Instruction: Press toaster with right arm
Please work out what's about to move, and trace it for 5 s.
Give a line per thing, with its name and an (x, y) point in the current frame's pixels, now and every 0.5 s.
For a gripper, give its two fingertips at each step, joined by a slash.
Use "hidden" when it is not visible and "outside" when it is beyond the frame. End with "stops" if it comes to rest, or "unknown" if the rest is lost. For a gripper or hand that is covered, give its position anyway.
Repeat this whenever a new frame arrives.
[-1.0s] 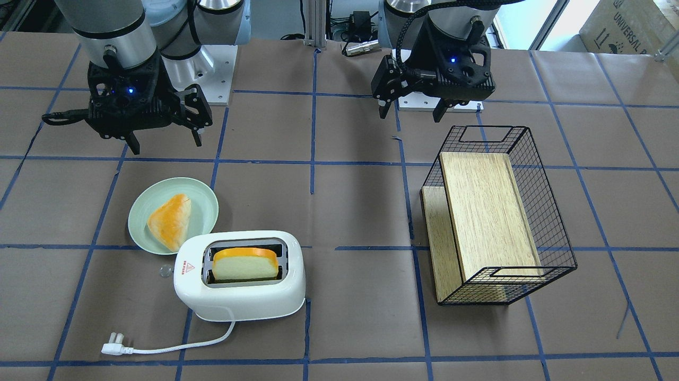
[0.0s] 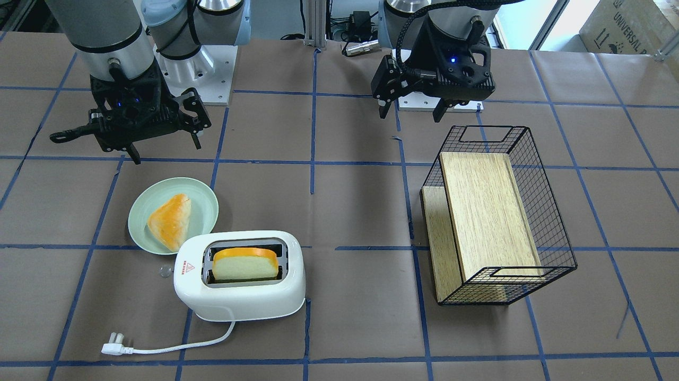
bread slice with orange crust: (245, 265) (245, 265) (245, 265) (245, 265) (245, 265) (246, 267) (247, 271) (248, 275) stops
left gripper: (138, 163)/(198, 147) (140, 208)/(184, 189) (142, 252)/(171, 229) (146, 262)/(168, 244) (150, 272)/(165, 260) (152, 280)/(164, 270) (154, 285)/(165, 276) (155, 291)/(165, 282) stops

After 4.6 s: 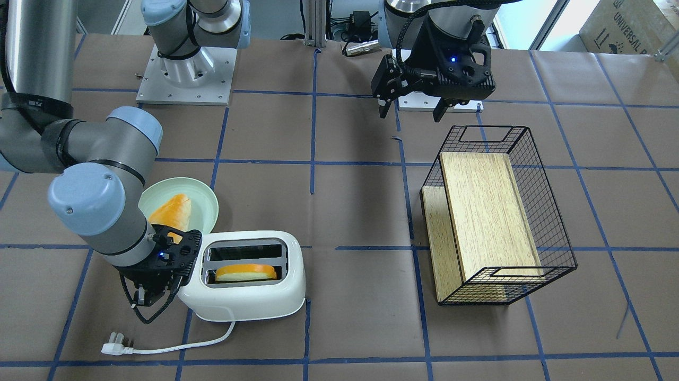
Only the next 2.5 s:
bread slice with orange crust: (246, 278) (245, 278) (244, 277) (245, 262) stops
left gripper: (156, 295)/(167, 286) (156, 296)/(167, 286) (155, 296)/(166, 286) (146, 285)/(163, 269) (127, 237)/(174, 205) (122, 175)/(182, 153)

